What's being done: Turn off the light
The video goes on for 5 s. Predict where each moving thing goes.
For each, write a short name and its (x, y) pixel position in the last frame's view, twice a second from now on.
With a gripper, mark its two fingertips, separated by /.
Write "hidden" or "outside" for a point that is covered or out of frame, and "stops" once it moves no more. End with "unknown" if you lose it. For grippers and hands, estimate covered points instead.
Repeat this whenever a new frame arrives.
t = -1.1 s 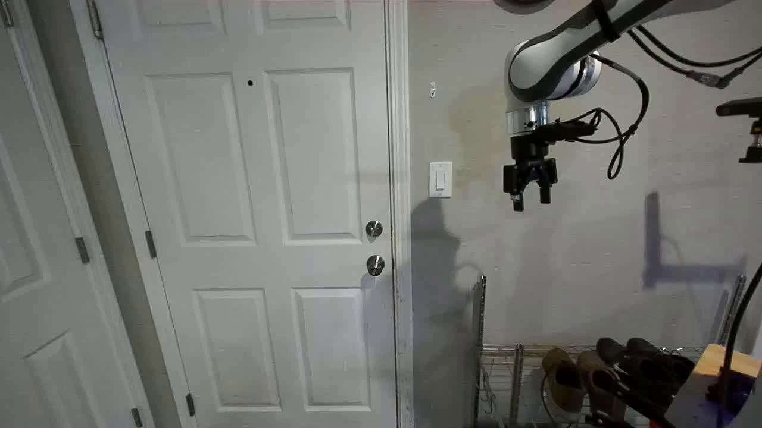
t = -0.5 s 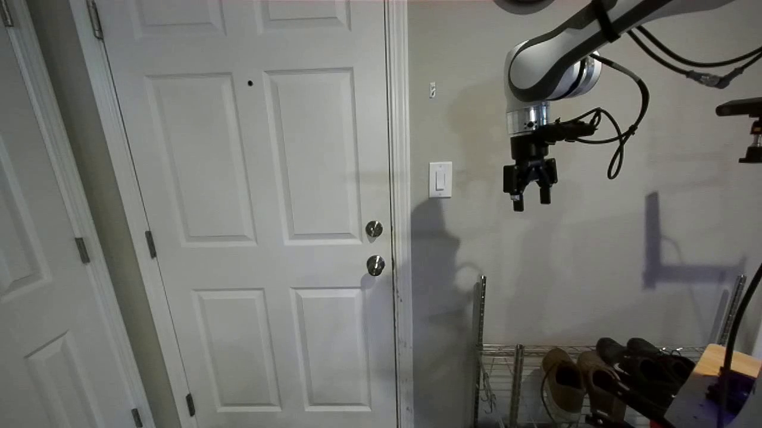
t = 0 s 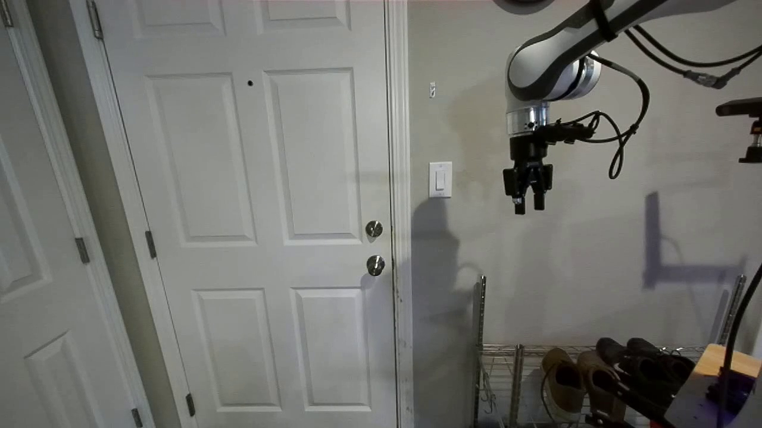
gripper: (540, 209)/(521, 214) (505, 223)/(500, 223) (474, 229)/(474, 229) (449, 225)/(449, 225) (439, 218)/(438, 218) (433, 207)/(433, 207) (433, 201)/(433, 201) (437, 194)/(437, 194) (442, 186)/(442, 186) (443, 184)/(443, 184) (439, 189)/(439, 189)

